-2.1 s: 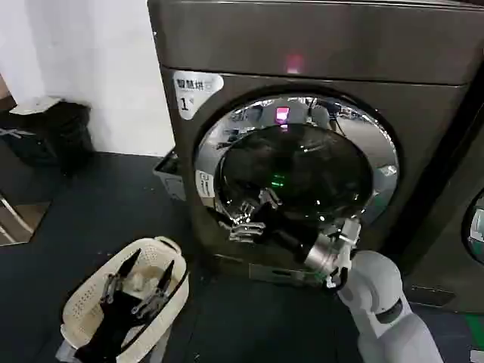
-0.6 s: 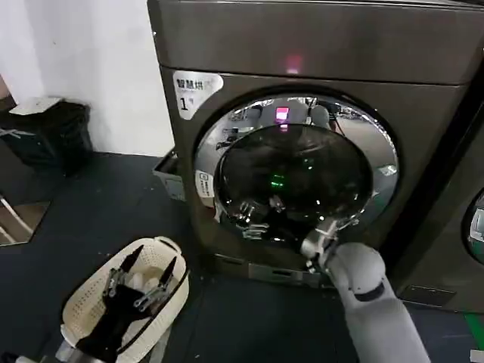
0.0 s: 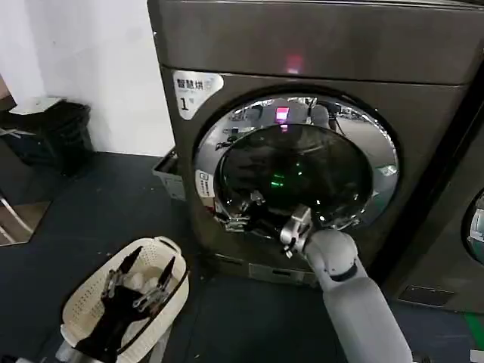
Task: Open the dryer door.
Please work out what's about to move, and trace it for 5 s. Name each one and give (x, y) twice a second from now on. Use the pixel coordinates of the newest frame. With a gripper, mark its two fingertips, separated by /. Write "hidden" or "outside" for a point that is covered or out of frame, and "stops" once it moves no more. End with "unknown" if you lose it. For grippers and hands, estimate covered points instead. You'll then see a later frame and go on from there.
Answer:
round chrome-rimmed dryer door: (296, 169) (296, 169) (295, 170) (295, 173) (294, 180) (293, 189) (294, 202) (298, 212) (300, 216) stops
left gripper: (142, 245)/(175, 256) (142, 245)/(175, 256) (138, 244)/(171, 254) (128, 244)/(161, 254) (110, 238)/(142, 246) (96, 219)/(128, 226) (105, 205)/(134, 212) (125, 198)/(151, 207) (153, 197)/(177, 209) (185, 199)/(208, 215) (217, 203)/(239, 223)
right gripper: (207, 209)/(229, 186) (201, 207)/(221, 184) (196, 207)/(216, 183) (192, 215)/(211, 188) (195, 237)/(212, 205) (205, 266)/(216, 229) (218, 297)/(220, 255) (236, 324)/(233, 277) (265, 327)/(264, 282) (302, 314)/(309, 275) (347, 298)/(362, 266)

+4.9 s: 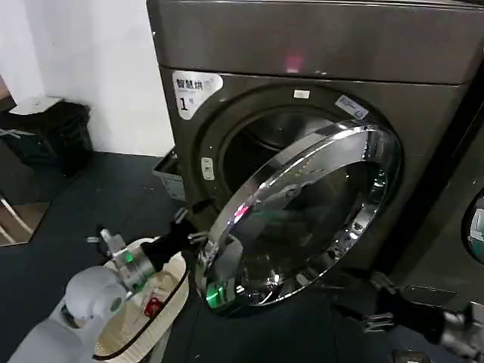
round chrome-rimmed dryer door: (300, 216) (304, 223) (323, 240) (358, 256) (413, 264) (444, 260) (456, 254) (464, 249) stops
left gripper: (211, 201)/(234, 220) (240, 210)/(259, 234) (271, 228)/(286, 258) (307, 240)/(329, 275) (344, 257)/(361, 293) (381, 261)/(400, 299) (409, 259)/(431, 297) (435, 256)/(460, 292) (440, 250)/(467, 285) (441, 242)/(467, 277) (442, 239)/(470, 274)
right gripper: (331, 304)/(344, 270) (408, 271)/(434, 251) outside outside outside outside outside outside outside outside outside

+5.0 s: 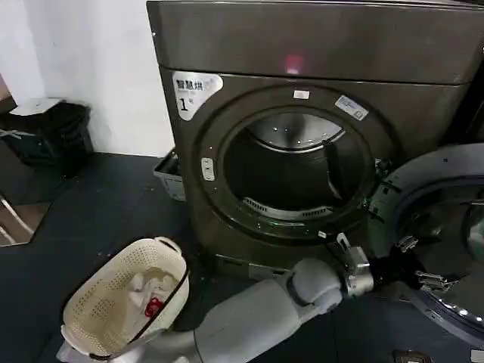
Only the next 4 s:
left gripper: (442, 239)/(470, 274) (428, 238)/(455, 271) (373, 222)/(399, 254) (312, 224)/(332, 255) (251, 247)/(266, 279) (191, 268)/(196, 302) (150, 268)/(151, 301) (130, 269)/(129, 301) (114, 270)/(112, 301)

